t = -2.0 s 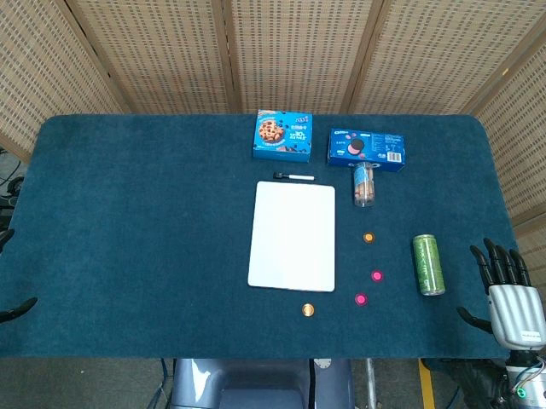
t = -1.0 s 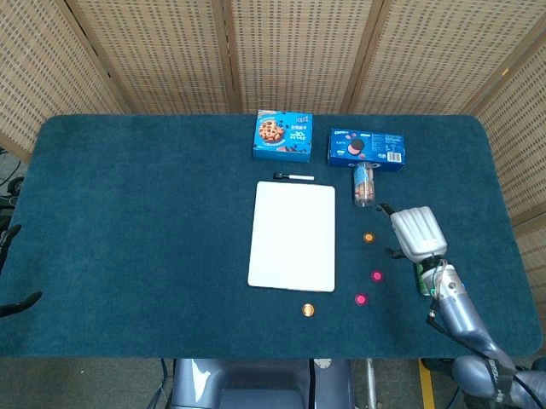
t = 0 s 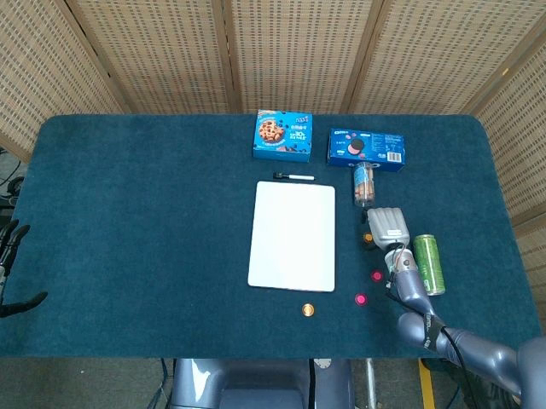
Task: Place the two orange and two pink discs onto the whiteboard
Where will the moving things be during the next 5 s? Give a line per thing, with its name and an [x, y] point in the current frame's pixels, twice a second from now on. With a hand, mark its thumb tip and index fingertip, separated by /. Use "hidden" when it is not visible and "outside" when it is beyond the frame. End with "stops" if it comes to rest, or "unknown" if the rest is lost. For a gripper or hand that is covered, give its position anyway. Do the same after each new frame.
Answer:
orange disc: [369, 238] [369, 238] [369, 238] [369, 238] [369, 238] [369, 239] [342, 225] [303, 232] [286, 236] stops
left robot hand: [47, 293]/[30, 226] [47, 293]/[30, 226] [47, 293]/[29, 226] [47, 293]/[29, 226] [46, 292]/[28, 226] [46, 292]/[27, 226] [44, 292]/[26, 225] [44, 290]/[26, 223] [45, 291]/[27, 222] [50, 293]/[36, 225] [54, 296]/[42, 228]
right robot hand: [366, 245]/[363, 222] [367, 244]/[365, 227] [368, 244]/[367, 231] [369, 243]/[368, 232] [369, 243]/[368, 232] [369, 244]/[368, 233] [344, 231]/[343, 219] [305, 238]/[302, 226] [291, 245]/[285, 222] [345, 263]/[338, 236] [369, 281]/[364, 261]

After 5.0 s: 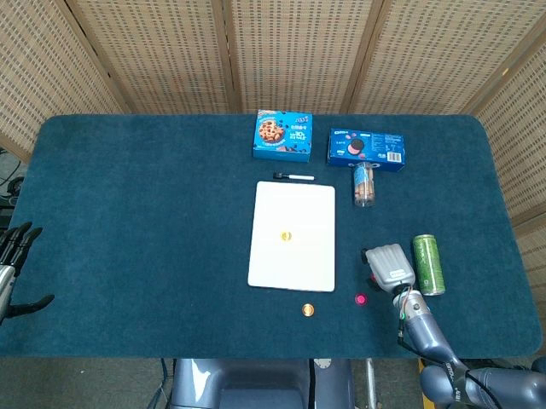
pink disc: [376, 276] [376, 276] [376, 276] [376, 277] [377, 278] [372, 274] [350, 256] [321, 239] stops
right robot hand: [369, 281]/[364, 261] [377, 283]/[373, 267] [377, 282]/[374, 270] [378, 282]/[374, 271] [379, 283]/[375, 272] [374, 280]/[372, 268] [353, 262]/[350, 250] [325, 245]/[321, 231] [331, 256]/[326, 233] [360, 287]/[353, 264] [369, 302]/[364, 283]

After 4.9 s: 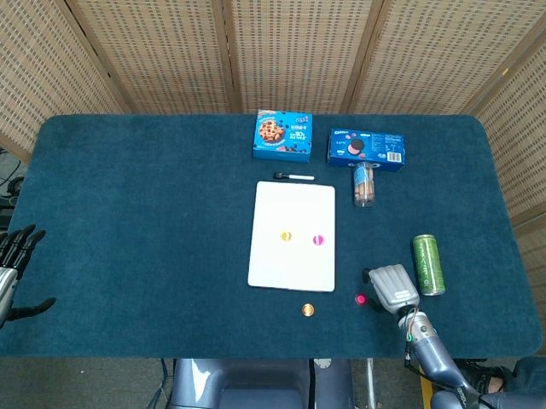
pink disc: [361, 299] [361, 299] [361, 299] [361, 299] [361, 299] [360, 298] [345, 280] [311, 261] stops
right robot hand: [369, 301]/[365, 281] [365, 305]/[361, 289] [363, 305]/[359, 292] [363, 305]/[358, 292] [362, 305]/[358, 293] [362, 304]/[358, 292] [347, 286]/[342, 274] [311, 268]/[308, 254] [313, 273]/[305, 249] [321, 301]/[311, 277] [322, 322]/[311, 298]

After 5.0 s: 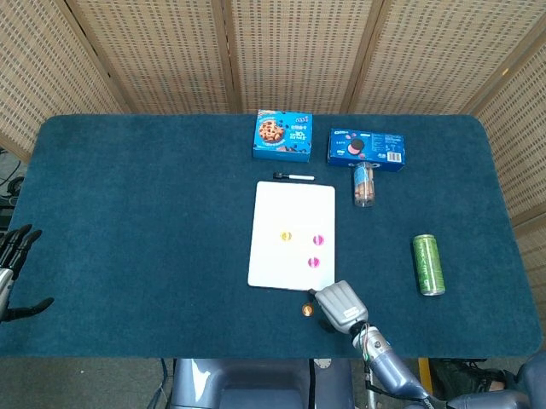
orange disc: [308, 310] [308, 310] [308, 310] [308, 311] [309, 313] [306, 311] [295, 292] [285, 270] [280, 257] hidden hidden
left robot hand: [53, 299]/[42, 231] [53, 299]/[41, 231] [53, 299]/[41, 231] [53, 299]/[40, 230] [52, 299]/[40, 230] [53, 299]/[41, 231] [52, 298]/[40, 230] [50, 296]/[36, 227] [48, 294]/[34, 225] stops
right robot hand: [322, 322]/[311, 298] [316, 319]/[307, 301] [313, 317]/[305, 302] [312, 317]/[305, 304] [312, 318]/[306, 306] [309, 317]/[304, 304] [298, 298]/[292, 285] [288, 276]/[282, 263] [284, 262]/[279, 249] stops

